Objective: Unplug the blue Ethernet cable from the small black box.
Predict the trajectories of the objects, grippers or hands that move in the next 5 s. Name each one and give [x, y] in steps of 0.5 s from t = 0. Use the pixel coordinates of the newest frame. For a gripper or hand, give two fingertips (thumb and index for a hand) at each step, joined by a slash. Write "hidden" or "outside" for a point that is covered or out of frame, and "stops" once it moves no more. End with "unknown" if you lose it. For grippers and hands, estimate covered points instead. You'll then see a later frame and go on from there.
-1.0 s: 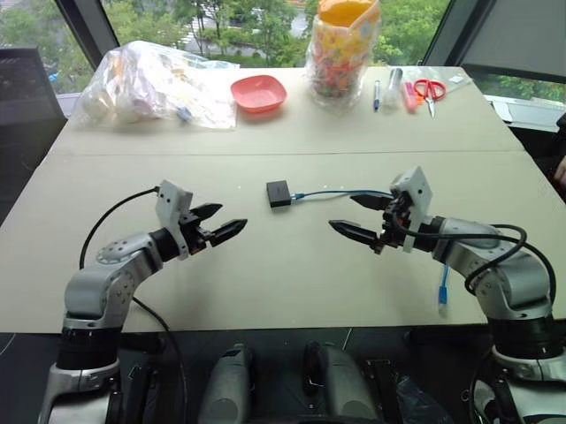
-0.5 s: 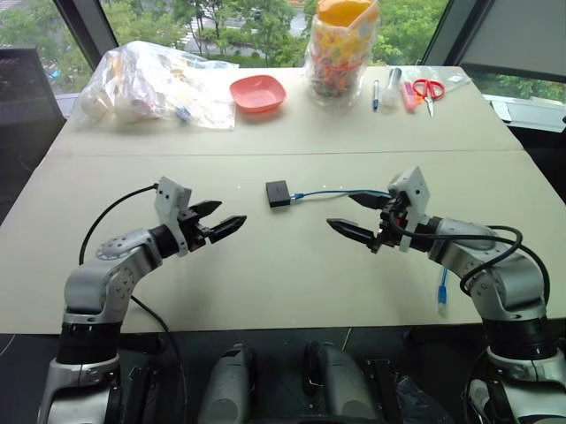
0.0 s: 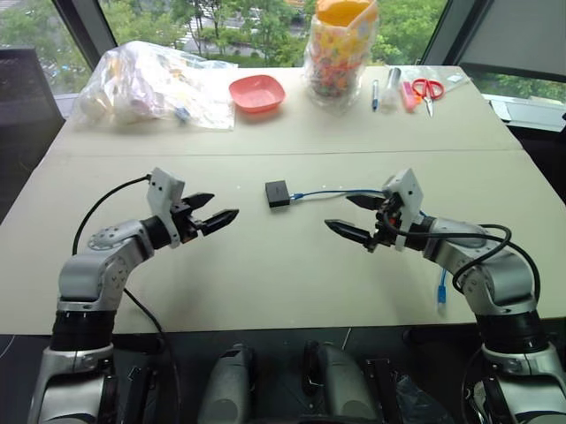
small black box: [278, 193] [270, 195] [272, 199] [279, 154] [277, 158] [277, 157] [277, 147] [276, 136] [257, 134] [238, 133] [255, 145]
blue Ethernet cable: [391, 210] [383, 210] [378, 216] [386, 200] [384, 201] [385, 200] [388, 190] [399, 178] [425, 174] [450, 170] [471, 171]
left gripper: [215, 194]/[239, 210] [204, 193]/[225, 216] [196, 208]/[221, 227] [242, 156]/[257, 165] [268, 155]/[277, 161] [270, 151]/[276, 154] [272, 140]/[277, 142] [273, 128]/[277, 129] [253, 126]/[258, 128] [233, 125]/[238, 127] [252, 137]/[257, 142]
right gripper: [324, 221]/[345, 197] [283, 207]/[296, 178] [282, 209]/[285, 203] [291, 167]/[292, 162] [288, 171]/[290, 165] [285, 184]/[291, 163] [293, 171]/[304, 151] [303, 142]/[307, 144] [327, 137]/[331, 137] [351, 131]/[356, 130] [379, 133]/[384, 131]
human hand on the left: outside outside [564, 160]/[561, 167] [560, 153]/[556, 160] [548, 145]/[542, 154] [541, 142]/[535, 151] [543, 132]/[537, 143] [543, 119]/[538, 131] [552, 133]/[548, 144] [561, 148]/[558, 157] outside

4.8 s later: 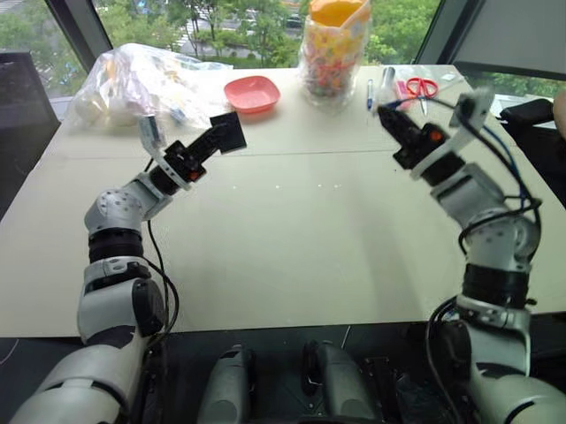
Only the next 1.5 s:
small black box: [228, 132] [296, 163] [324, 163] [317, 182]
blue Ethernet cable: [482, 150] [454, 203] [458, 208] [458, 208]
left gripper: [224, 125]/[228, 126] [294, 155]/[300, 164] [321, 155]/[328, 164] [318, 168]/[337, 185]
right gripper: [377, 109]/[382, 107] [382, 170]/[387, 166] [357, 178]/[386, 178] [365, 175]/[398, 177]

